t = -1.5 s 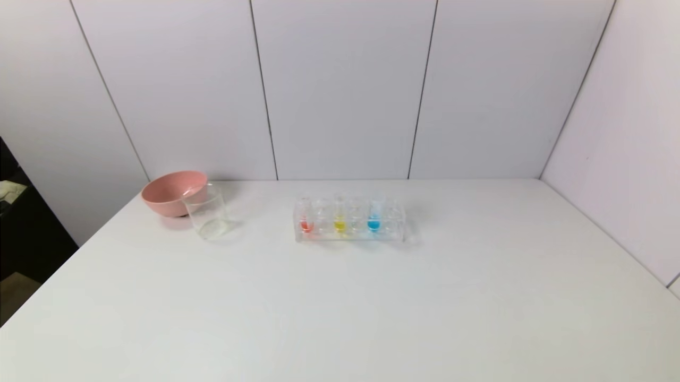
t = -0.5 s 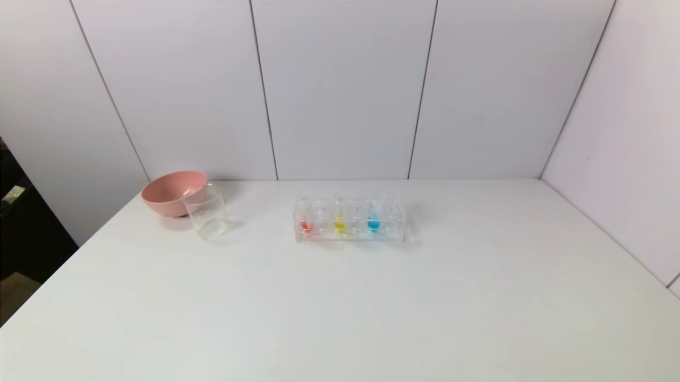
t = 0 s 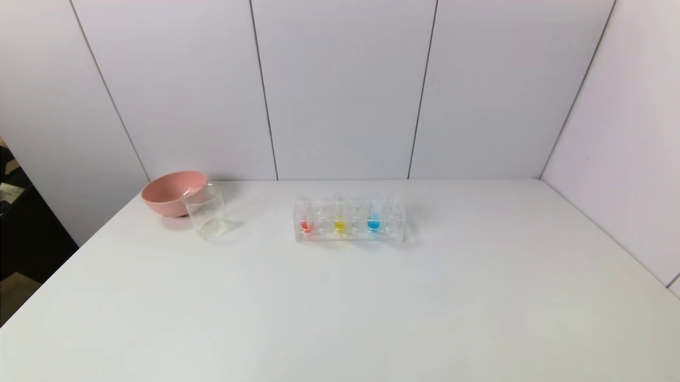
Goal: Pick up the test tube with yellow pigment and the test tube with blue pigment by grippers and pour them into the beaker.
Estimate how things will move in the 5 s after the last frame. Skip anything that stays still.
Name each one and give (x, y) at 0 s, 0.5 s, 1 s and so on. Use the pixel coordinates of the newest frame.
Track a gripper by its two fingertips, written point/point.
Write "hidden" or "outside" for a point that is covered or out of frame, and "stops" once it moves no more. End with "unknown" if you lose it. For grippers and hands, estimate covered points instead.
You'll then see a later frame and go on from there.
robot's left gripper: outside outside/(57, 248) (87, 176)/(150, 172) (181, 167)/(237, 163) (245, 183)/(301, 179) (282, 202)/(336, 199) (298, 212)/(348, 210) (303, 208)/(349, 204) (308, 206)/(352, 203) (312, 205)/(356, 202) (317, 205)/(361, 203)

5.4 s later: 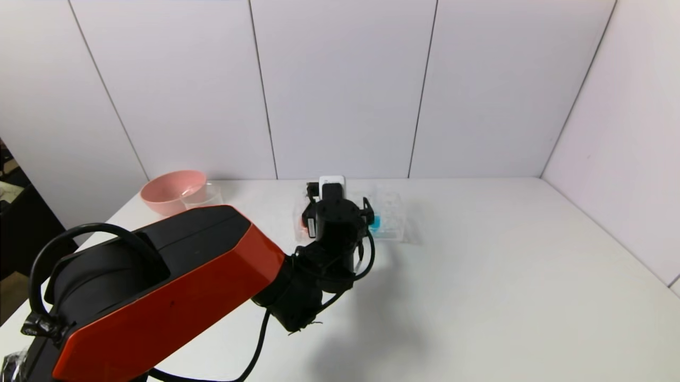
robot's left gripper: (318, 201)/(363, 199) (320, 195)/(364, 193) (319, 194)/(361, 192) (317, 194)/(356, 192) (314, 193)/(350, 191) (319, 196)/(344, 195) (326, 197)/(337, 196) (325, 191)/(336, 190) (326, 178)/(338, 178) (325, 160)/(337, 160) (319, 136)/(333, 135)

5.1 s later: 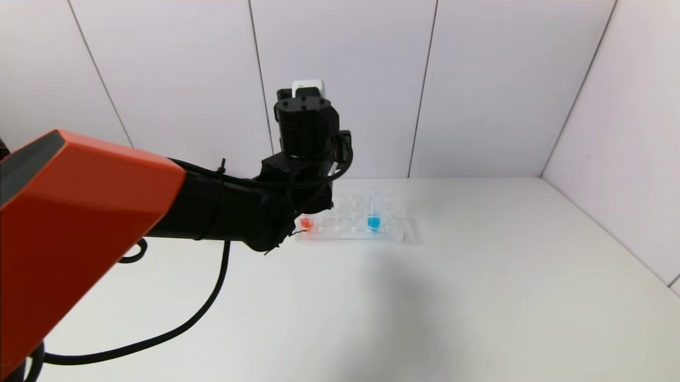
test tube with yellow pigment: hidden hidden (166, 144) (121, 155) (110, 161) (102, 164) (107, 158) (112, 153) (126, 149) stops
robot's left gripper: (313, 128)/(328, 128) (241, 121)/(256, 120) (146, 129)/(163, 126) (113, 139)/(131, 137) (106, 149)/(124, 146) (103, 148)/(121, 146) (116, 154)/(133, 156) (128, 137)/(141, 143) (152, 138)/(162, 147) (159, 144)/(165, 155) (160, 143)/(165, 155)

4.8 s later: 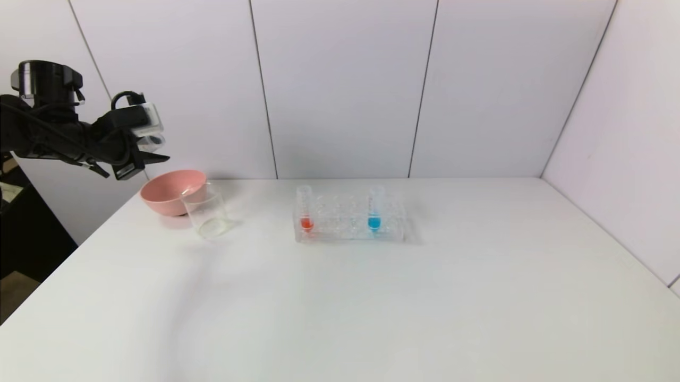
test tube with yellow pigment: (130, 152) (132, 150) (128, 159) (128, 162) (133, 170) (135, 171) (135, 172) (137, 174) (144, 177) (153, 183) (156, 184)
robot's left gripper: (159, 144)/(164, 156) (162, 143)/(165, 155) (162, 157)/(163, 170) (161, 165)/(161, 178) (163, 176)/(162, 188) (163, 178)/(161, 190) (159, 181)/(158, 193) (158, 181)/(156, 193) (165, 184)/(164, 196) stops

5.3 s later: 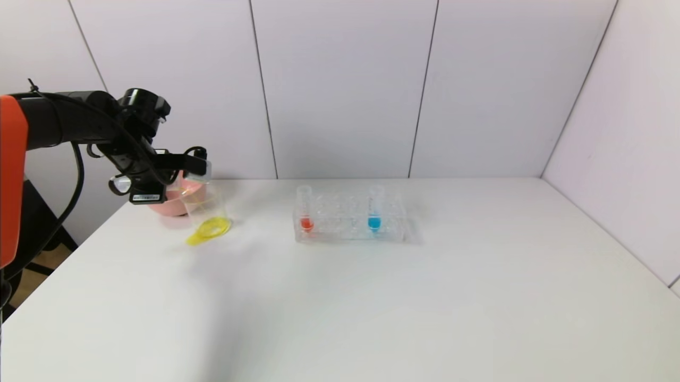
test tube with yellow pigment: (157, 184) (157, 182) (151, 174) (136, 149) (132, 138) (142, 160) (147, 166) (152, 172) (176, 185) (185, 189) (185, 189)
robot's left gripper: (167, 185)/(166, 196) (166, 184)/(165, 195) (162, 175)/(162, 187) (152, 146)/(162, 155) (146, 129)/(159, 130) (151, 150)/(164, 151) (151, 161)/(163, 162) (161, 163)/(172, 164) (160, 163)/(182, 165) (138, 136)/(181, 141) (101, 111)/(158, 119)

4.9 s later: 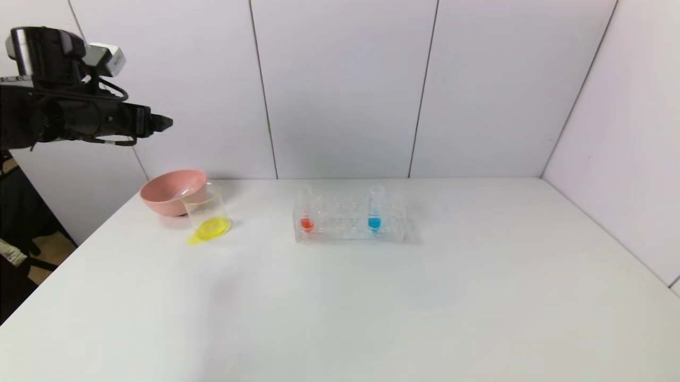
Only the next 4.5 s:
robot's left gripper: (115, 114)/(167, 121) (52, 120)/(126, 124) outside/(69, 157) outside/(77, 187) (75, 184)/(146, 184) (176, 171)/(234, 171) (249, 172)/(304, 172) (298, 194)/(352, 195) (326, 201)/(379, 204) (341, 199)/(392, 202)

